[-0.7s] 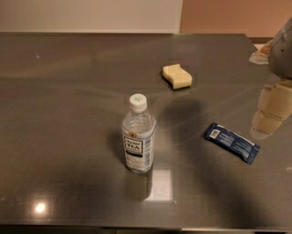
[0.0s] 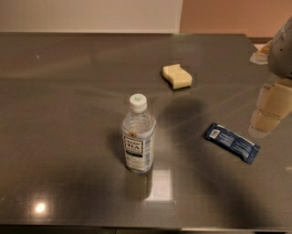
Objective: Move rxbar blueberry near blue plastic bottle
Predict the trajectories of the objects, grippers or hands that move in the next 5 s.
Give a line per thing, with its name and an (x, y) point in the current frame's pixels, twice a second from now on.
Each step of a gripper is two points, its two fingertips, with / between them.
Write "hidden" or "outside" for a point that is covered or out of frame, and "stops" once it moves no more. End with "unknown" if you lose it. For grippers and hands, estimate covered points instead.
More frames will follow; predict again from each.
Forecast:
blue rxbar blueberry wrapper: (233, 143) (233, 143) (233, 143) (233, 143) (233, 143) (233, 143) (232, 144) (230, 146) (228, 143) (220, 140) (202, 148)
robot gripper: (257, 134)/(254, 59) (249, 135)/(251, 67) (241, 138)/(248, 78) (239, 148)/(248, 91) (236, 159)/(246, 105) (233, 166)/(243, 115) (232, 165)/(239, 125) (232, 158)/(236, 136) (230, 151)/(234, 136) (224, 148)/(227, 133) (208, 156)/(210, 141)

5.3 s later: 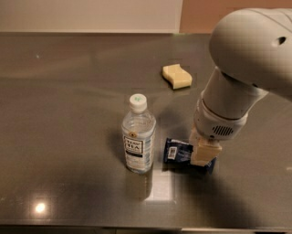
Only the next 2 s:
blue rxbar blueberry wrapper: (190, 155) (180, 160) (179, 158) (179, 157) (181, 160)
robot gripper: (198, 164)/(199, 147) (190, 169)/(190, 152) (188, 167)/(188, 151) (189, 171)/(187, 141) (195, 192)/(183, 121)

